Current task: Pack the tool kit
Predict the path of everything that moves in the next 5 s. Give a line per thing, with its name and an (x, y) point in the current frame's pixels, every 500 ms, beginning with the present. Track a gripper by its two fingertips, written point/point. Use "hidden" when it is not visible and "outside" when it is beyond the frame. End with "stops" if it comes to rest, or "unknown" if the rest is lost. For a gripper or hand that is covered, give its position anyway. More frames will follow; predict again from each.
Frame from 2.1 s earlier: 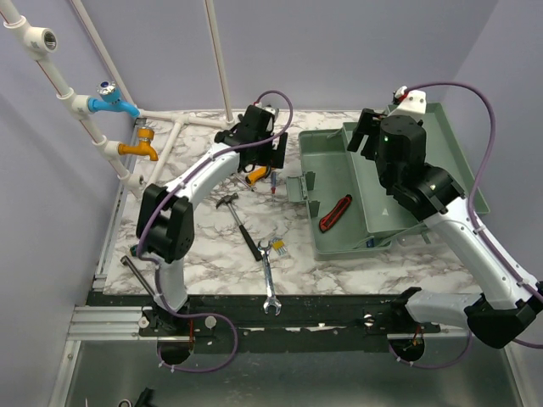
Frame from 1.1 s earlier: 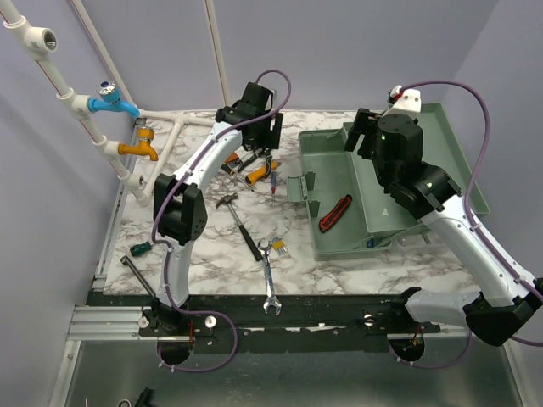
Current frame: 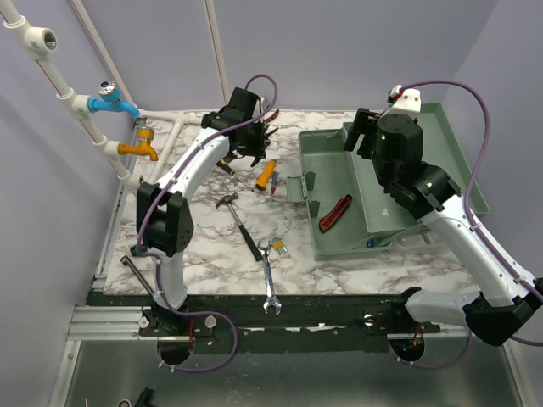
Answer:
black pliers: (264, 145) (284, 152) (313, 166) (341, 180) (331, 193) (322, 204) (322, 204) (322, 204) (323, 205) (324, 206) (334, 197)
robot's left gripper: (261, 156)/(263, 156) (297, 167)/(299, 166) (342, 165)/(342, 164) (340, 184)/(340, 182) (337, 201)/(344, 182) (318, 165)/(341, 160) (263, 162)/(293, 169) (239, 173)/(267, 179) (255, 176)/(279, 184) (256, 171)/(278, 177) (258, 173)/(267, 176)
robot's right gripper: (352, 128)/(381, 133) (351, 128)/(381, 133) (353, 129)/(382, 134) (356, 131)/(386, 136) (358, 132)/(387, 137) (358, 132)/(388, 137) (354, 134)/(382, 138) (309, 172)/(333, 174) (304, 185)/(323, 191) (306, 193)/(319, 197) (318, 194)/(318, 194)

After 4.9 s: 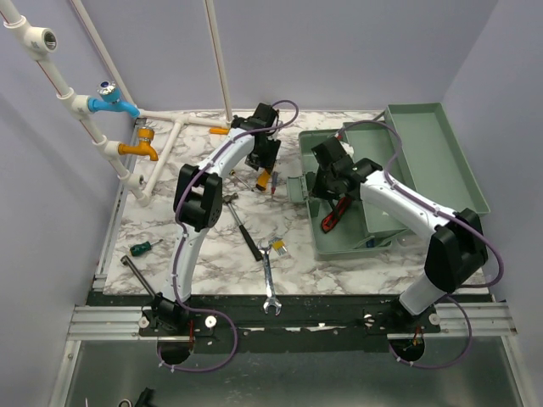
black pliers: (331, 198) (345, 192) (349, 188) (349, 188) (349, 193) (349, 208) stops
orange utility knife: (266, 174) (266, 174) (266, 174) (264, 172) (262, 158) (277, 158) (315, 161) (341, 158) (335, 167) (330, 176) (326, 183)
robot's left gripper: (259, 170)/(269, 173) (249, 177)/(268, 182) (253, 166)/(271, 171) (256, 178)/(261, 180) (253, 168)/(260, 169) (274, 171)/(280, 171) (313, 174)/(319, 172) (345, 168)/(350, 164) (342, 168)/(347, 164) (333, 181)/(349, 171) (299, 160)/(325, 153)
robot's right gripper: (315, 194)/(316, 194) (328, 188)/(329, 188) (334, 184)/(334, 184) (334, 184)/(335, 184) (331, 192)/(332, 192) (326, 206)/(349, 206) (343, 169)/(367, 173) (377, 160)/(400, 170) (379, 161)/(401, 171) (378, 162)/(400, 171) (342, 173)/(365, 177)

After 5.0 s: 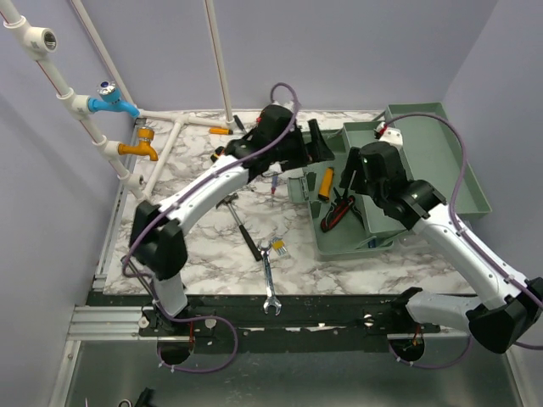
claw hammer with black handle: (241, 227) (241, 227) (241, 227) (241, 227) (241, 227) (234, 227) (229, 225) (232, 232) (235, 240) (234, 248) (234, 248)
robot's left gripper: (306, 163)/(332, 155) (230, 200)/(258, 193) (201, 225)/(225, 213) (219, 225)/(242, 214) (233, 226)/(250, 218) (232, 223)/(235, 221) (226, 221)/(229, 220) (231, 227)/(234, 226) (237, 216)/(237, 216) (225, 233)/(253, 230) (226, 255)/(244, 256)
robot's right gripper: (345, 173)/(368, 178) (307, 181)/(327, 182) (263, 211)/(280, 207) (271, 229)/(287, 225) (263, 217)/(282, 215) (274, 220)/(292, 220) (264, 209)/(283, 208) (255, 218)/(275, 216) (253, 232)/(276, 229) (257, 225)/(280, 223) (271, 216)/(294, 215)

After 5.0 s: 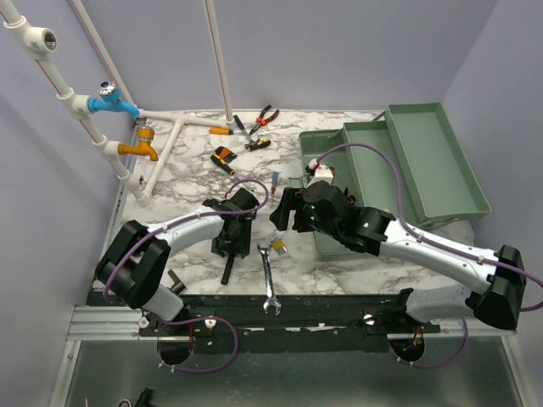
claw hammer with black handle: (234, 248) (237, 249) (244, 232) (262, 213) (296, 191) (331, 184) (340, 188) hidden hidden (341, 199) (341, 199)
robot's left gripper: (227, 255)/(243, 256) (237, 256)/(239, 256) (243, 242)/(245, 242) (248, 230)/(250, 230) (299, 201)/(300, 201) (345, 188)/(347, 187) (339, 199)/(341, 198) (331, 190)/(350, 185) (257, 161)/(290, 157) (192, 223)/(221, 213) (206, 226)/(233, 224)
robot's right gripper: (272, 216)/(295, 215) (283, 217)/(306, 216) (282, 231)/(303, 230) (275, 227)/(293, 230) (331, 178)/(353, 186) (356, 181)/(379, 189) (364, 180)/(387, 189) (353, 182)/(378, 188) (322, 180)/(347, 181) (255, 180)/(277, 178) (260, 171)/(277, 172)

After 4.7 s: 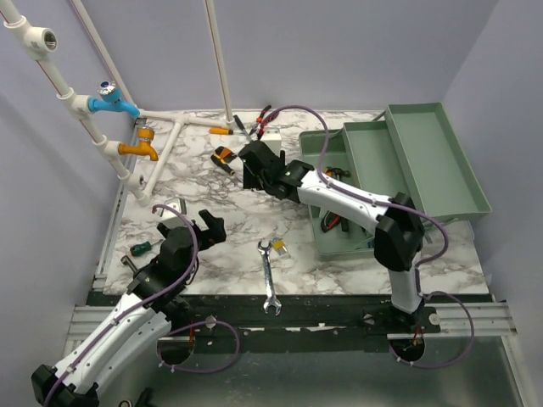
blue and red screwdriver: hidden hidden (273, 187) hidden hidden hidden (372, 183) stops
robot's left gripper: (193, 226)/(221, 219) (214, 226)/(241, 227) (215, 222)/(242, 223) (216, 222)/(242, 224) (216, 223)/(243, 225) (217, 223)/(243, 225) (217, 223)/(243, 224) (216, 223)/(242, 224) (215, 222)/(241, 224) stops
robot's right gripper: (250, 177)/(270, 177) (263, 170)/(280, 171) (269, 180)/(272, 180) (258, 161)/(259, 161) (320, 131)/(322, 131) (371, 155)/(373, 154) (367, 169)/(379, 166) (330, 134)/(355, 133) (266, 136)/(287, 140) (257, 132)/(276, 143) (254, 130)/(257, 132)

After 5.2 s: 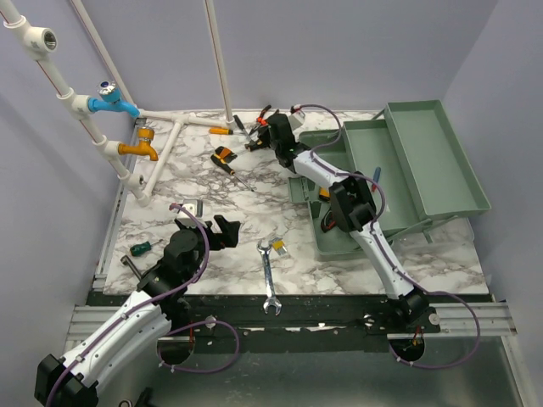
orange utility knife: (326, 183) (329, 189) (332, 192) stops
blue and red screwdriver: (375, 184) (381, 189) (385, 192) hidden hidden hidden (385, 192) stops
green cantilever toolbox: (392, 180) (398, 184) (401, 187) stops
red and black utility knife: (337, 213) (343, 219) (347, 223) stops
black and yellow screwdriver: (254, 147) (254, 147) (254, 147) (254, 147) (254, 147) (254, 149) (253, 155) (249, 166) stops
robot's left gripper: (212, 222)/(238, 222) (212, 222)/(238, 222) (212, 223)/(238, 223) (223, 184)/(252, 181) (246, 131)/(273, 129) (246, 130)/(262, 122) (248, 169)/(261, 162) (256, 153)/(272, 148) (245, 147)/(263, 141) (247, 162)/(265, 157) (245, 164)/(262, 160)
robot's right gripper: (261, 131)/(261, 131) (262, 142)/(262, 142) (262, 144)/(262, 144) (284, 128)/(308, 126) (337, 155)/(364, 151) (338, 162)/(364, 158) (346, 161)/(372, 158) (347, 162)/(373, 159) (352, 165)/(377, 162) stops

